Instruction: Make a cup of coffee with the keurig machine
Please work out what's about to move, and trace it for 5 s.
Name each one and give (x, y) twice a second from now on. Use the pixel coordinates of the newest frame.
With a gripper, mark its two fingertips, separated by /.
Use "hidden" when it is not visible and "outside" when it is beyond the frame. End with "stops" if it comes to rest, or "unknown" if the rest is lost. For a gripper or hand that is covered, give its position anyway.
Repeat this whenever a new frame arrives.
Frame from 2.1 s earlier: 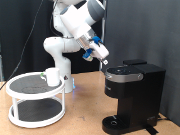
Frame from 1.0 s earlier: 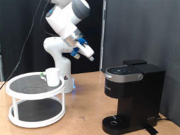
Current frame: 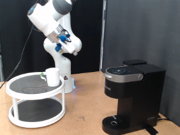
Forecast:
white mug: (52, 77) (52, 77) (52, 77) (52, 77) (52, 77) (52, 77) (52, 77) (52, 77) (52, 77) (52, 76) (52, 70)
gripper: (76, 54)/(76, 54) (66, 51)/(66, 51) (57, 52)/(57, 52) (45, 51)/(45, 51) (41, 54)/(41, 54) (40, 63)/(40, 64) (42, 69)/(41, 71) (45, 73)/(43, 76) (45, 75)/(44, 77) (45, 76)/(45, 77) (45, 69)/(45, 69)

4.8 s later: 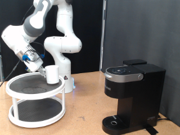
white mug: (52, 74) (52, 65) (59, 66) (68, 71) (74, 75) (78, 82) (81, 94) (84, 102) (87, 105) (90, 109) (99, 110)
gripper: (45, 74)/(45, 74) (45, 65)/(45, 65) (52, 66)/(52, 66) (60, 71)/(60, 71) (67, 75)/(67, 75) (70, 80)/(70, 80) (74, 93)/(73, 93) (76, 100)/(76, 100) (76, 105)/(76, 105) (82, 106)/(82, 106) (91, 108)/(91, 108)

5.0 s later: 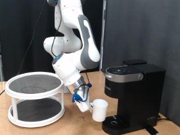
white mug: (99, 110) (109, 112) (111, 112) (112, 117) (112, 117) (114, 116) stops
gripper: (91, 108)/(91, 108) (101, 110)/(101, 110) (103, 109)/(103, 109) (102, 108)/(103, 112) (102, 106)/(104, 113) (104, 104)/(106, 112) (101, 105)/(102, 113) (93, 102)/(92, 109) (96, 96)/(96, 102) (98, 83)/(97, 88) (100, 69)/(99, 71)

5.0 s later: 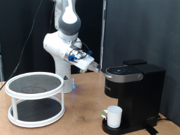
gripper: (100, 69)/(99, 71) (102, 53)/(100, 54) (102, 46)/(101, 47) (105, 45)/(110, 45) (105, 47)/(113, 47) (108, 44)/(118, 46) (113, 47)/(124, 48) (115, 51)/(127, 53) (114, 59)/(125, 61) (117, 63)/(121, 64) (119, 66)/(119, 66)

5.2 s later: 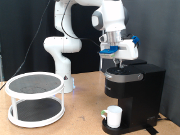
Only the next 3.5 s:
gripper: (120, 67)/(120, 67) (119, 70)/(119, 70) (118, 70)/(118, 70) (118, 71)/(118, 71) (118, 72)/(118, 72) (119, 71)/(119, 71) (120, 71)/(120, 71) (119, 67)/(119, 67)

